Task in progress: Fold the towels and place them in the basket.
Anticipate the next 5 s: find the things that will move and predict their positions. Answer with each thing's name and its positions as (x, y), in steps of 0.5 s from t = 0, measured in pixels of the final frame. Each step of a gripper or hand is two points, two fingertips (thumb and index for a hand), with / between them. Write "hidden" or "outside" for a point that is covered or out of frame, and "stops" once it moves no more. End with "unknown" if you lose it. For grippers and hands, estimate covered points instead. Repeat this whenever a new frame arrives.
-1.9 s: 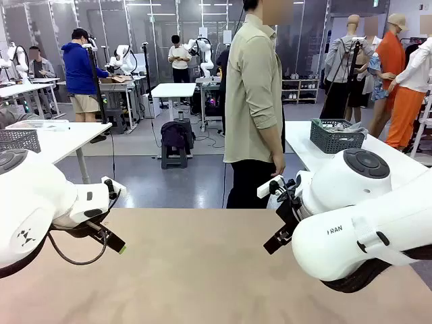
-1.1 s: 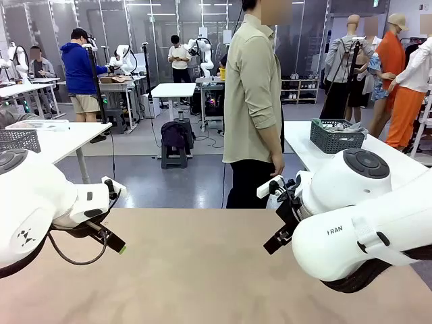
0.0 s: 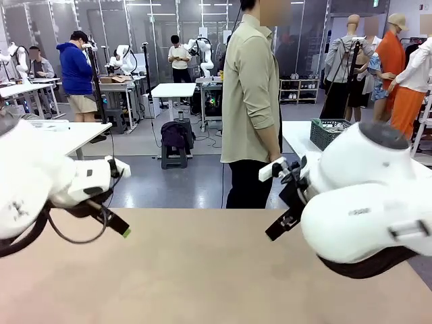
dark perforated plastic basket: (337, 136) (337, 136) (337, 136) (337, 136) (337, 136) (337, 136) (337, 136) (337, 136) (337, 136) (336, 131) (335, 119)
green towel: (333, 133) hidden hidden (333, 133) (333, 133) (333, 133) (333, 133) (333, 133) (333, 133) (333, 128) (332, 116)
gray towel: (341, 130) hidden hidden (341, 130) (341, 130) (341, 130) (341, 130) (341, 130) (341, 130) (340, 124) (338, 112)
pile of green and gray towels: (337, 132) hidden hidden (337, 132) (337, 132) (337, 132) (337, 132) (337, 132) (337, 132) (337, 127) (335, 115)
hand on the left: (279, 170)/(270, 176) (278, 171)/(269, 176) (275, 169)/(265, 174) (272, 166)/(262, 171) (272, 162)/(262, 166) (276, 161)/(266, 165) (285, 163)/(275, 167) (305, 153)/(298, 159) (332, 138)/(330, 145) (347, 127)/(350, 133) (343, 111)/(347, 117)
robot's left gripper: (126, 233)/(105, 218) (104, 188)/(83, 172) (52, 177)/(37, 164) (43, 181)/(30, 169) (38, 174)/(25, 162) outside outside outside outside stops
robot's right gripper: (295, 219)/(271, 237) (331, 191)/(303, 210) (348, 177)/(320, 195) (346, 177)/(319, 195) (350, 172)/(322, 190) (395, 84)/(367, 99) outside outside outside stops

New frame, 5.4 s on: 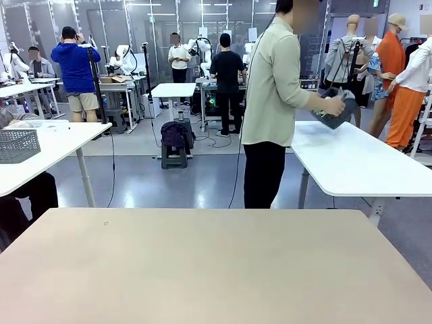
dark perforated plastic basket: (334, 109) (340, 95) (340, 90) (342, 83) (344, 81) (338, 112) (344, 143) (366, 157) (393, 162) (399, 163) (399, 163)
green towel: (331, 107) (334, 97) (335, 95) (331, 102) (317, 121) stops
gray towel: (336, 101) (331, 94) (332, 94) (325, 102) (307, 122) (303, 126) hidden (303, 126) stops
pile of green and gray towels: (333, 105) (332, 96) (333, 95) (328, 102) (311, 122) (307, 125) stops
hand on the left: (340, 99)/(345, 105) (345, 89)/(350, 94) (346, 84)/(351, 88) (348, 78)/(354, 82) (348, 75)/(354, 79) (346, 103)/(350, 110) (357, 132)/(362, 142) (329, 159)/(327, 167) (252, 172)/(247, 177) (267, 177)/(260, 182) (299, 174)/(291, 181)
hand on the right: outside (317, 86)/(321, 86) outside outside (320, 78)/(326, 77) outside outside (339, 141)/(350, 142) (359, 143)/(374, 141) (336, 131)/(346, 129) (310, 111)/(314, 109)

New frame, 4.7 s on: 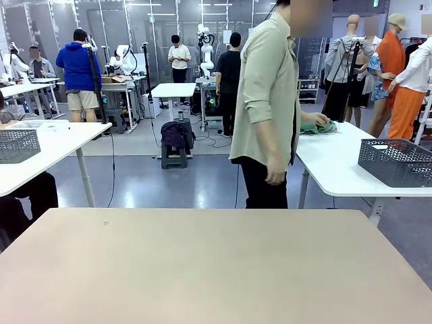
green towel: (313, 124) (321, 118) (338, 107) (320, 126) (251, 161) (220, 179) (206, 186) (179, 199) (186, 240) (191, 273) (191, 273)
hand on the left: (283, 178)/(275, 184) (298, 171)/(291, 178) (296, 162)/(290, 169) (324, 123)/(325, 133) (260, 138)/(254, 146) (217, 148)/(212, 157) (172, 152)/(174, 164) (145, 133)/(142, 146) (154, 181)/(149, 195) (169, 214)/(163, 226) (205, 183)/(209, 191)
hand on the right: (322, 125)/(329, 123) (316, 103)/(321, 100) (333, 81)/(339, 79) (308, 95)/(313, 99) (276, 126)/(276, 132) (216, 140)/(222, 146) (238, 147)/(240, 153) (253, 134)/(250, 139) (246, 183)/(248, 191) (249, 211)/(255, 221) (294, 156)/(303, 159)

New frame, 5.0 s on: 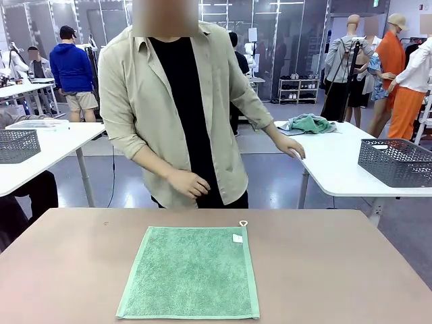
gray towel: (303, 126) (303, 126) (303, 126) hidden hidden hidden hidden (300, 90) (306, 103) (321, 112) (336, 122)
hand on the left: (205, 183)/(209, 191) (208, 187)/(208, 195) (230, 173)/(226, 181) (256, 167)/(251, 176) (283, 159)/(278, 168) outside outside (308, 95)/(314, 100) (316, 96)/(320, 102) (336, 96)/(339, 102) (356, 95)/(358, 103)
hand on the right: (294, 156)/(303, 159) (263, 160)/(271, 164) (237, 151)/(242, 157) outside outside outside (291, 87)/(295, 88) (297, 61)/(303, 61) (306, 72)/(312, 72) (321, 81)/(327, 82) (335, 89)/(342, 91)
robot's left gripper: outside outside outside outside outside outside/(2, 187) (67, 265)/(91, 232) (108, 294)/(130, 260) (115, 310)/(134, 275) (122, 318)/(136, 282) (110, 319)/(124, 285)
robot's right gripper: outside outside (336, 159)/(333, 185) (298, 206)/(305, 242) (299, 206)/(306, 243) (298, 206)/(305, 242) (267, 234)/(272, 263) (244, 263)/(246, 294) (244, 282)/(244, 315) (250, 290)/(251, 323) (249, 297)/outside

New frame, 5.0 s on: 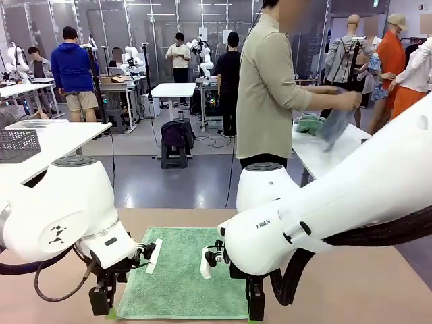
green towel: (191, 273) (191, 273) (191, 273) (191, 273) (191, 273) (191, 273) (191, 273) (190, 270) (190, 268) (188, 263) (187, 257)
gray towel: (336, 122) (328, 132) (319, 142) (317, 146) (319, 146) (321, 146) (322, 144) (321, 141) (320, 138) (320, 141) hidden
hand on the left: (356, 95)/(358, 103) (335, 115)/(335, 123) (314, 135)/(312, 143) (315, 144)/(313, 151) (330, 145)/(330, 152) (344, 145)/(346, 152) (345, 146)/(346, 153) (328, 148)/(328, 155) (312, 150)/(310, 157) (306, 152)/(303, 159) outside
hand on the right: (335, 89)/(342, 91) outside outside outside outside (310, 134)/(316, 136) (311, 132)/(317, 134) (313, 128)/(320, 128) (314, 123)/(323, 122) (320, 131)/(330, 131) outside
robot's left gripper: (110, 319)/(124, 285) outside/(121, 291) outside/(128, 291) outside/(131, 295) outside/(131, 296) (121, 323)/(128, 306) (126, 312)/(127, 308) (126, 311)/(127, 308) (122, 305)/(123, 302) (116, 294)/(117, 291) (117, 274)/(118, 272)
robot's right gripper: (249, 297)/outside (247, 296)/outside (247, 296)/outside (249, 297)/outside (250, 302)/outside (250, 306)/outside (250, 313)/(250, 315) (250, 312)/(250, 316) (250, 309)/(250, 313) (247, 287)/(247, 290) (247, 265)/(247, 268)

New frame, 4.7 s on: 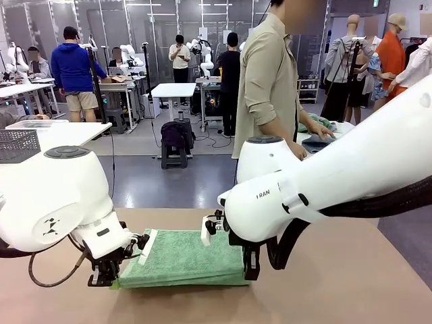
green towel: (187, 260) (187, 256) (188, 253) (190, 250) stops
gray towel: (319, 144) hidden hidden hidden (346, 171) (347, 173) stops
hand on the left: (306, 153)/(303, 160) outside outside outside (344, 170)/(340, 176) (351, 173)/(348, 180) (358, 176)/(355, 185) outside (283, 164)/(278, 172) (281, 163)/(276, 171) (278, 161)/(273, 169)
robot's left gripper: (115, 288)/(116, 286) (121, 261)/(122, 259) (131, 248)/(131, 246) (142, 238)/(142, 236) (142, 238)/(143, 236) (143, 239)/(146, 229) (139, 231)/(143, 214) (116, 213)/(121, 195) (98, 216)/(106, 198) (85, 225)/(98, 213) (89, 232)/(102, 217)
robot's right gripper: (246, 276)/(247, 279) (247, 256)/(247, 259) (243, 246)/(243, 248) (240, 242)/(240, 244) (240, 237)/(240, 239) (241, 231)/(240, 240) (240, 219)/(238, 234) (247, 210)/(240, 224) (267, 211)/(246, 209) (271, 223)/(248, 217) (272, 221)/(249, 215)

